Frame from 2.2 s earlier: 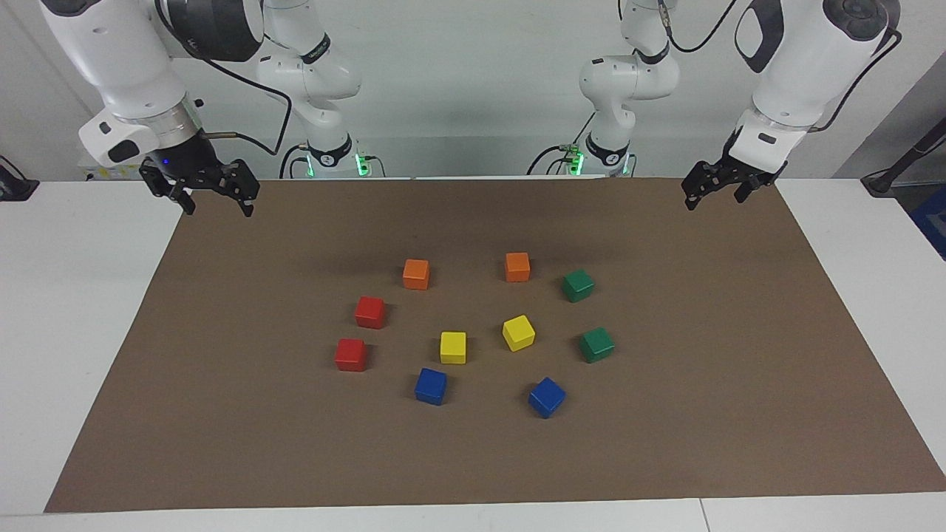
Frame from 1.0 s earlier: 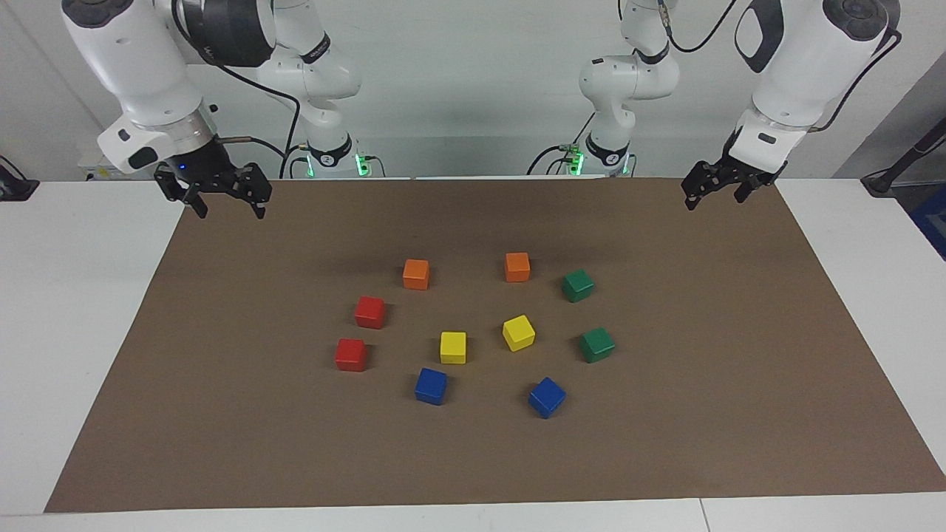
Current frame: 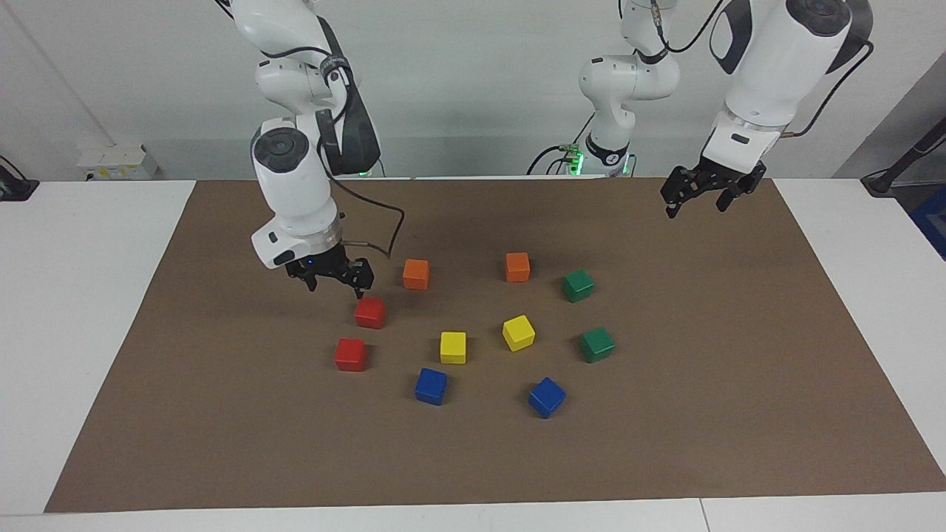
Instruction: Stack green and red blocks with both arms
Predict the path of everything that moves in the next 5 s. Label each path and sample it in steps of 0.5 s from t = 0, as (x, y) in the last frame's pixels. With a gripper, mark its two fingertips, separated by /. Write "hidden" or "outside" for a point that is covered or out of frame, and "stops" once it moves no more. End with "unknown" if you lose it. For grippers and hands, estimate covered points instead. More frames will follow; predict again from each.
red block: (370, 312) (370, 312) (370, 312) (370, 312) (368, 313) (319, 305) (263, 316) (266, 337) stops
green block: (578, 285) (578, 285) (578, 285) (578, 285) (579, 285) (639, 282) (699, 290) (695, 303) (694, 305) (692, 306) hidden
robot's left gripper: (656, 228)/(701, 219) (591, 272)/(630, 262) (570, 289)/(603, 274) (566, 292)/(598, 278) (568, 292)/(587, 284) (616, 284)/(639, 279) (686, 288)/(709, 287) (684, 302)/(706, 302) (681, 307)/(705, 306) (686, 312)/(725, 308) (605, 357)/(641, 343)
robot's right gripper: (322, 296)/(365, 303) (340, 304)/(380, 310) (347, 305)/(386, 311) (350, 311)/(389, 316) (359, 316)/(381, 319) (324, 309)/(348, 311) (254, 319)/(279, 319) (257, 340)/(281, 341) (252, 340)/(284, 342) (268, 324)/(315, 329) (314, 354)/(359, 361)

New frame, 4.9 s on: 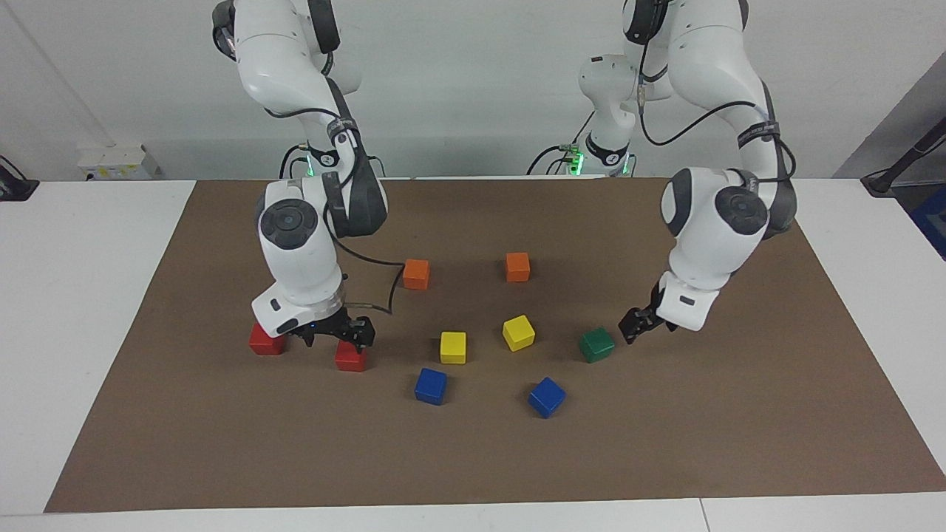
red block: (350, 355) (350, 355) (351, 355) (352, 355) (351, 352) (320, 339) (247, 315) (252, 322) stops
green block: (596, 344) (596, 344) (596, 344) (596, 344) (601, 341) (635, 320) (705, 294) stops
robot's left gripper: (616, 350)/(653, 336) (597, 371)/(633, 355) (593, 370)/(628, 355) (590, 366)/(625, 351) (594, 356)/(614, 347) (650, 326)/(675, 321) (694, 302)/(718, 301) stops
robot's right gripper: (313, 350)/(359, 356) (329, 365)/(373, 370) (332, 361)/(375, 364) (336, 359)/(375, 362) (344, 360)/(368, 362) (288, 341)/(315, 341) (237, 323)/(263, 323) (242, 329)/(268, 330) stops

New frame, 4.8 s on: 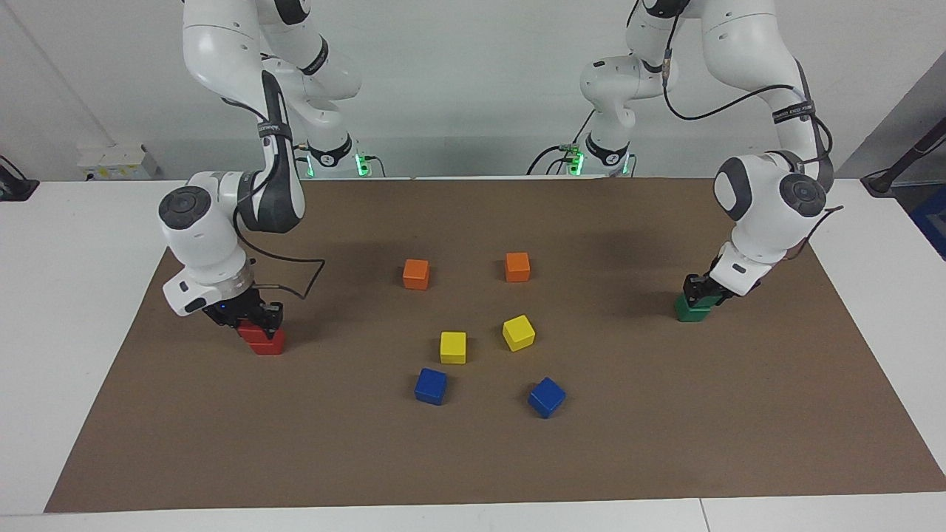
robot's left gripper: (694, 303)/(717, 301) (693, 304)/(716, 302) (691, 304)/(718, 302) (694, 288)/(735, 285) (712, 229)/(758, 225) (697, 224)/(744, 223) (698, 221)/(745, 221) (698, 221)/(746, 220) (704, 213)/(752, 213) (702, 212)/(751, 211) (707, 207)/(757, 206)
robot's right gripper: (244, 333)/(269, 336) (240, 332)/(275, 335) (233, 328)/(277, 332) (210, 282)/(259, 287) (200, 221)/(253, 226) (205, 199)/(258, 203) stops

